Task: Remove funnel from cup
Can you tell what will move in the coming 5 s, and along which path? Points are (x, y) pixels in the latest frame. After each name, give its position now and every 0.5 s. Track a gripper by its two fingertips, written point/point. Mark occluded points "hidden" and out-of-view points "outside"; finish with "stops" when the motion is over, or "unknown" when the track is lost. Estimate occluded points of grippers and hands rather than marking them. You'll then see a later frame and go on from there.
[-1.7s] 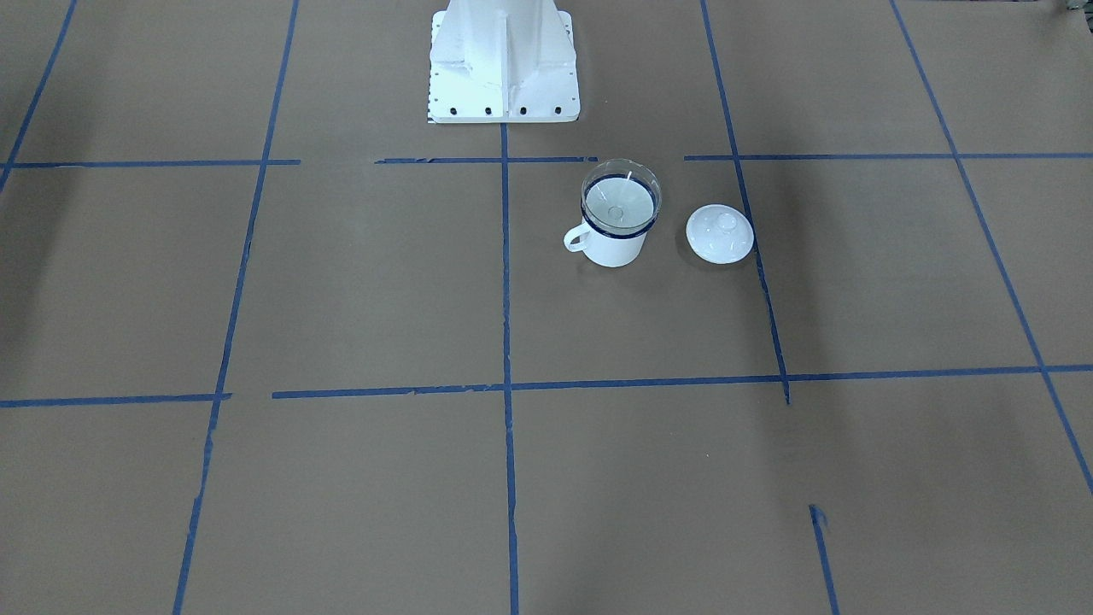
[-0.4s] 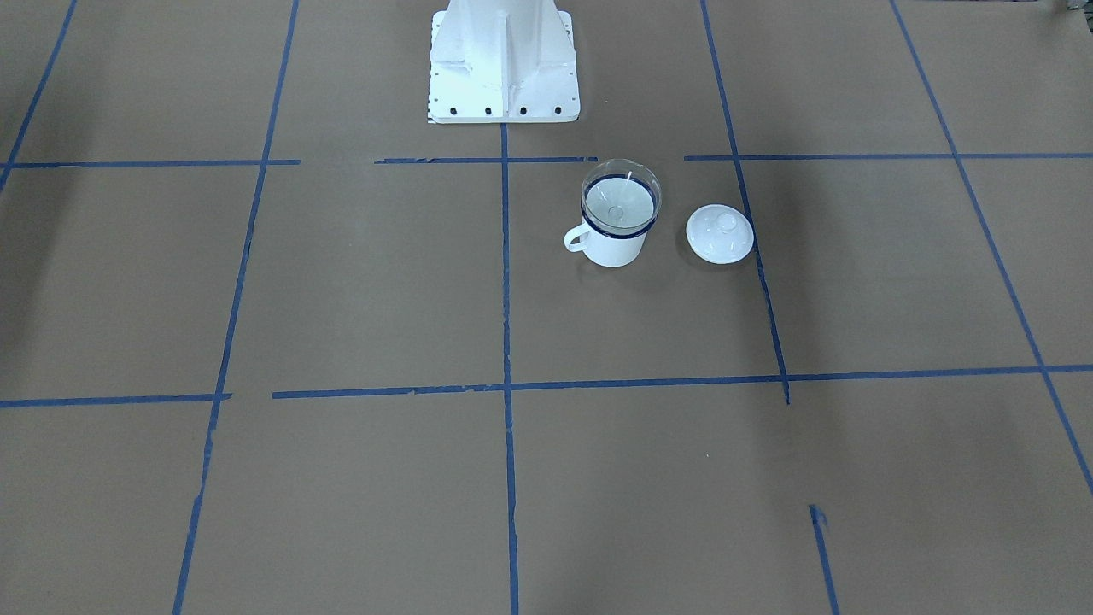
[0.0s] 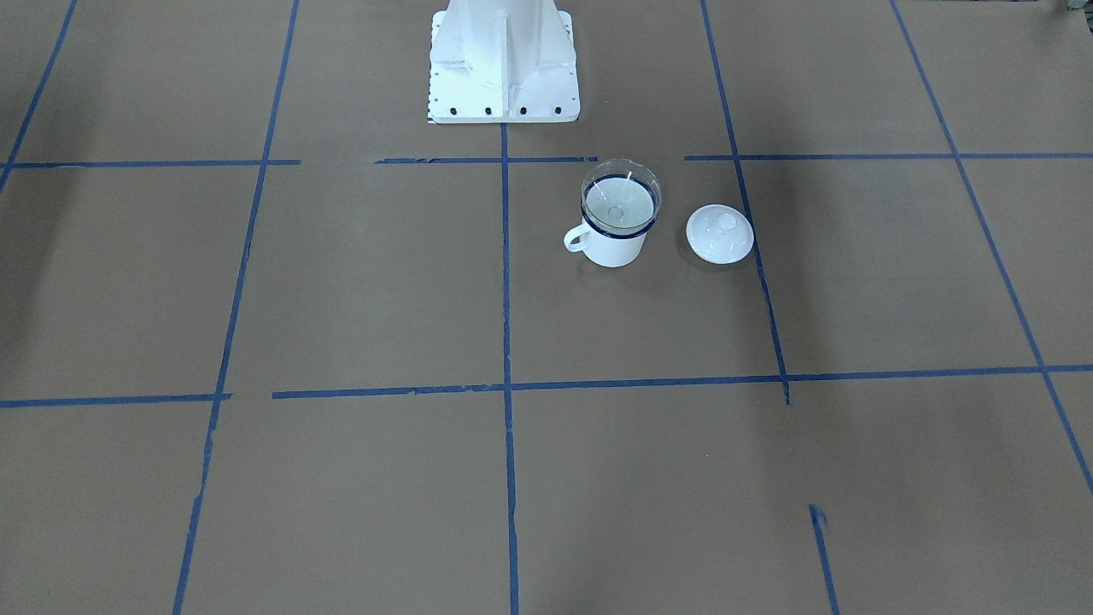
clear funnel: (620, 196) (620, 196) (620, 196) (620, 196) (620, 196) (620, 196) (621, 196) (621, 196) (624, 191) (634, 206) (655, 262)
robot's left gripper: outside outside (977, 243)/(927, 258) (752, 215)/(707, 243) (652, 177)/(606, 208) (633, 185)/(588, 215) (624, 201)/(581, 229) (610, 207)/(581, 226) (594, 213)/(592, 215) (604, 194)/(602, 195) (630, 225)/(627, 227)

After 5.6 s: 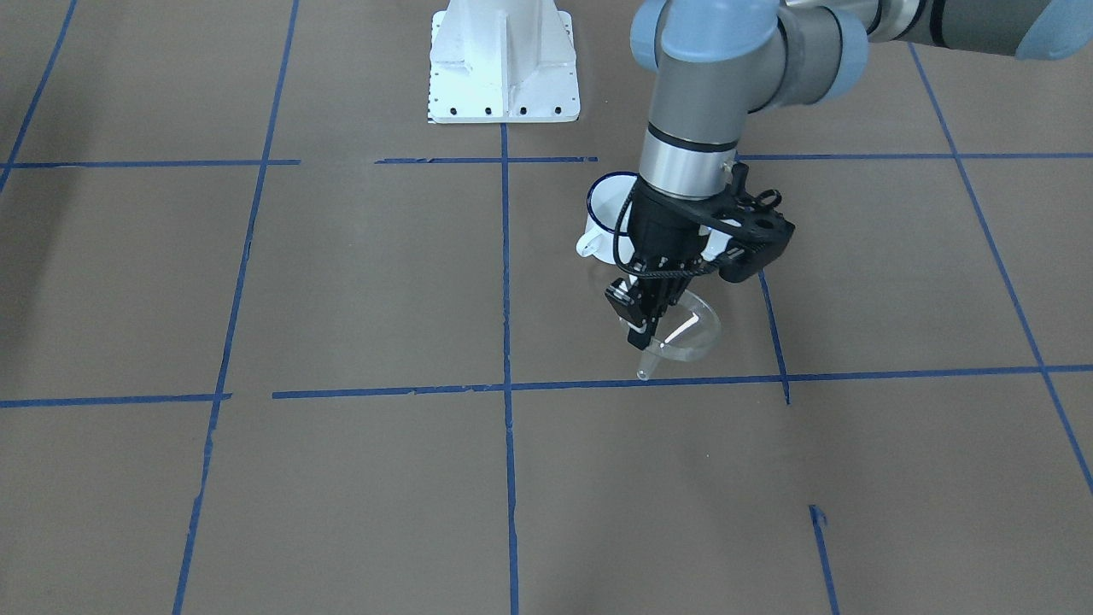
clear funnel: (680, 330) (714, 431) (704, 450) (688, 455) stops
robot's left gripper: (651, 367)/(649, 368) (702, 454)/(700, 455) (707, 478)/(706, 479) (680, 463)/(679, 464) (680, 457)/(678, 460) (697, 419)/(680, 436) (749, 320)/(710, 344) (776, 260)/(735, 287) (735, 220)/(696, 246) (740, 203)/(702, 228) (739, 205)/(706, 226)

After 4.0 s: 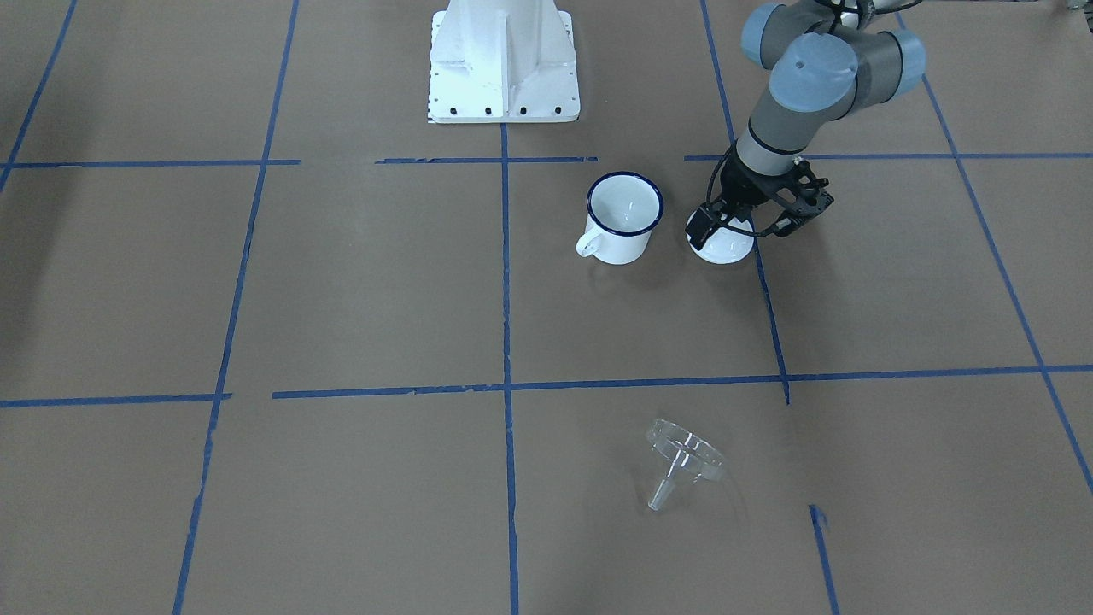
white round lid: (719, 234) (719, 234) (719, 234) (719, 234) (721, 235) (723, 235) (722, 233) (714, 224) (707, 214) (674, 204) (634, 198)
robot's left gripper: (735, 219)/(695, 245) (740, 203)/(702, 228) (739, 205)/(706, 227) (738, 208)/(708, 228) (733, 213)/(712, 227) (738, 217)/(716, 231) (743, 222)/(722, 236) (740, 225)/(725, 235) (746, 213)/(731, 224) (689, 190)/(673, 203) (644, 183)/(628, 197)

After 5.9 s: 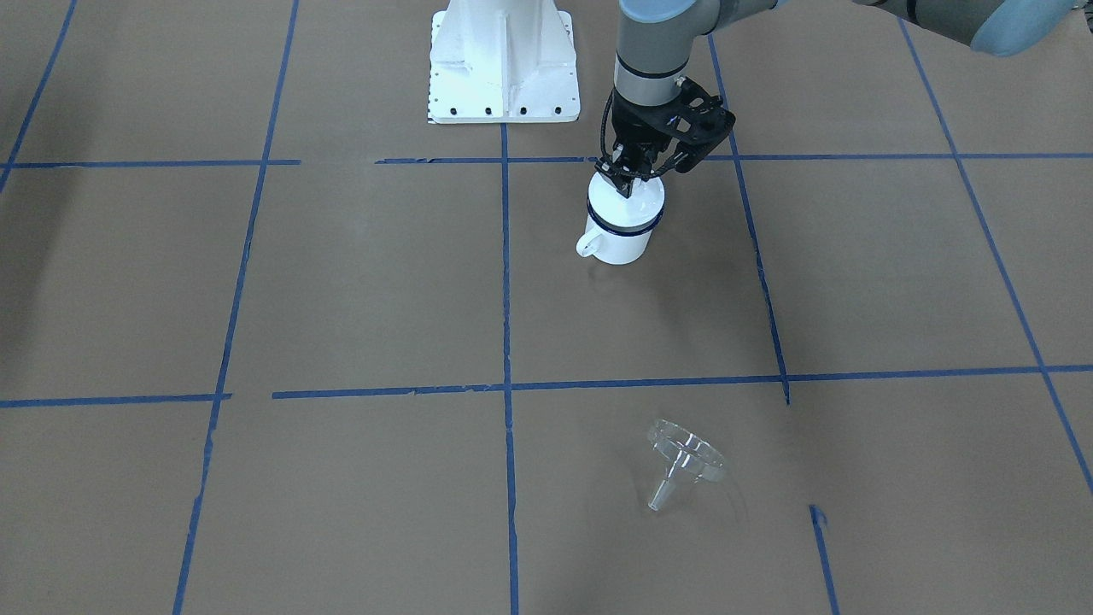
robot's left gripper: (640, 182)/(625, 197) (640, 183)/(624, 197) (639, 183)/(624, 197) (641, 183)/(624, 198) (647, 176)/(619, 200) (692, 188)/(655, 209) (868, 226)/(820, 241) outside/(1075, 246) outside outside outside

